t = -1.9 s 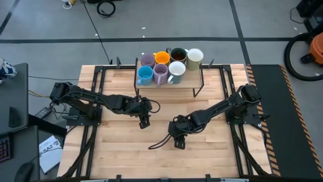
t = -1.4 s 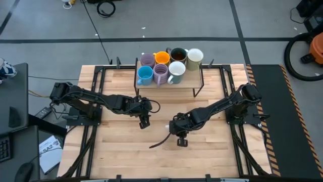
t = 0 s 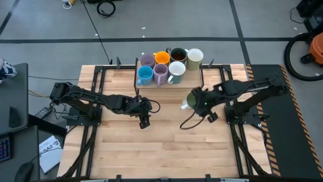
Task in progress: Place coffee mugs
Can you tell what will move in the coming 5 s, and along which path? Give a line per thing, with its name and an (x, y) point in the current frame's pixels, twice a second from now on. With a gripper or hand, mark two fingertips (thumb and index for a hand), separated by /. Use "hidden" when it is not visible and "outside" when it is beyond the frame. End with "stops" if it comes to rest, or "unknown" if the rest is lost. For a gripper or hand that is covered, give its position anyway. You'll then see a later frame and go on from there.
green mug with white handle: (191, 101) (194, 87) (196, 79) (195, 77) (194, 75) (193, 73) stops
robot's right gripper: (195, 110)/(194, 109) (197, 94)/(197, 93) (199, 86)/(199, 85) (199, 84)/(198, 84) (198, 84)/(197, 83) (196, 83)/(195, 81) (195, 83)/(193, 79) (195, 78)/(194, 74) (195, 79)/(193, 75) (195, 77)/(193, 73) (196, 74)/(195, 69)

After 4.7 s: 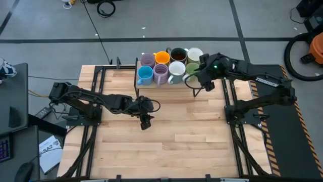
robot's left gripper: (153, 112)/(154, 117) (148, 105)/(149, 111) (131, 102)/(130, 108) (121, 103)/(120, 109) (123, 105)/(122, 111) (126, 107)/(125, 112) stops
robot's right gripper: (195, 75)/(194, 71) (198, 75)/(198, 70) (203, 83)/(203, 79) (198, 87)/(198, 82) (197, 92)/(197, 88) (199, 96)/(199, 92) (200, 99)/(200, 95) (199, 101)/(199, 97) stops

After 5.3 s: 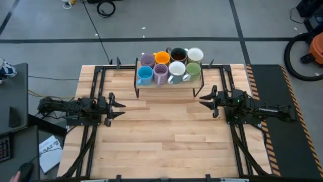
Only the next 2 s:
human hand: (25, 181)/(19, 171) (31, 180)/(22, 167) (33, 180)/(24, 168) stops

